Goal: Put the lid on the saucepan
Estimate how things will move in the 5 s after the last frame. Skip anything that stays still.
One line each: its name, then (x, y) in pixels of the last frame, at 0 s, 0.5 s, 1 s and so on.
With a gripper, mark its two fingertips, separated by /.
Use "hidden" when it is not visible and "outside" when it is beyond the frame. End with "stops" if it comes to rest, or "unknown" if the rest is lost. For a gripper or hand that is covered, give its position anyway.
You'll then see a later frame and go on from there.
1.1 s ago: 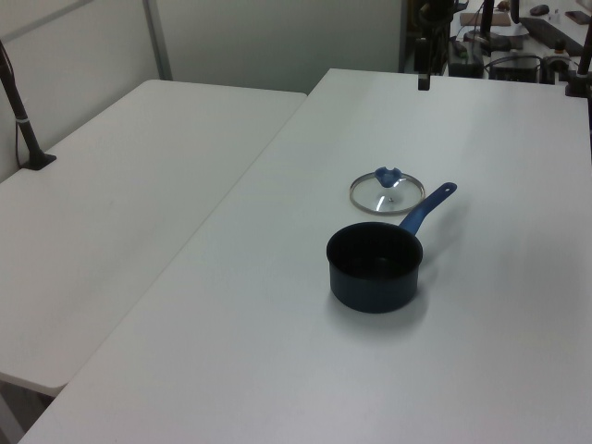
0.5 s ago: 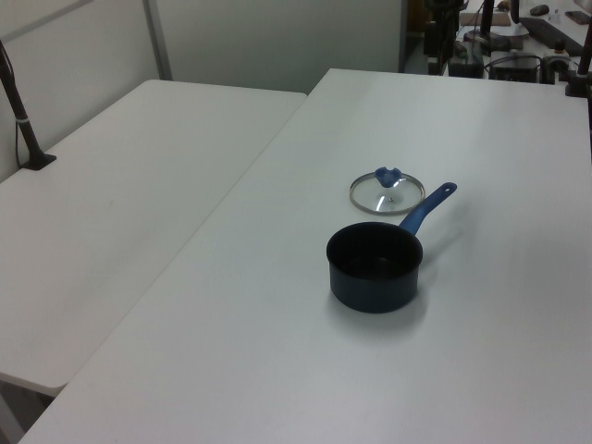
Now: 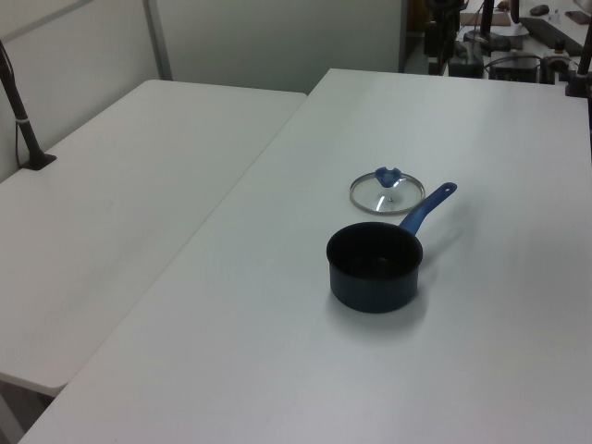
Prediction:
glass lid with blue knob: (388, 191) (388, 191) (388, 191) (388, 191) (388, 191) (388, 191) (388, 191) (388, 191) (387, 189) (385, 181) (389, 155)
gripper: (448, 58)/(435, 75) (445, 59)/(432, 75) (435, 66)/(423, 83) (418, 96)/(406, 114) (401, 121)/(389, 140) (391, 153)/(385, 174) (397, 162)/(393, 184) (396, 167)/(392, 186) (394, 171)/(389, 185) (392, 165)/(386, 180) (396, 134)/(390, 148)

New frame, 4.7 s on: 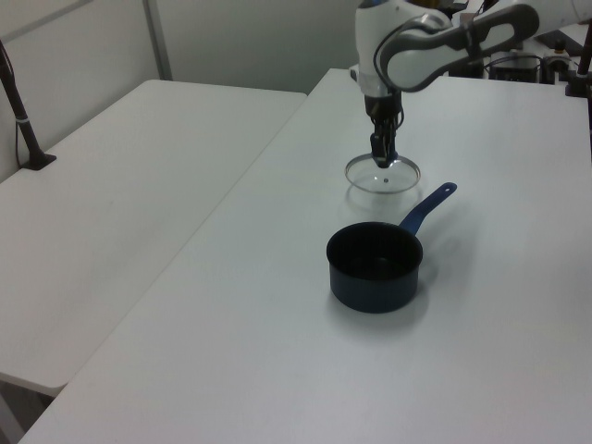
glass lid with blue knob: (383, 173) (393, 142) (379, 167) (367, 197) (368, 237) (367, 247) (370, 248) (378, 251) (382, 252) (378, 249) (376, 248)
gripper: (390, 154)/(384, 168) (401, 122)/(394, 135) (389, 133)/(381, 147) (374, 177)/(367, 195) (375, 213)/(370, 233) (377, 227)/(372, 249) (377, 227)/(372, 248) (389, 227)/(385, 249) (389, 224)/(385, 250) (386, 195)/(377, 226) (389, 140)/(374, 164)

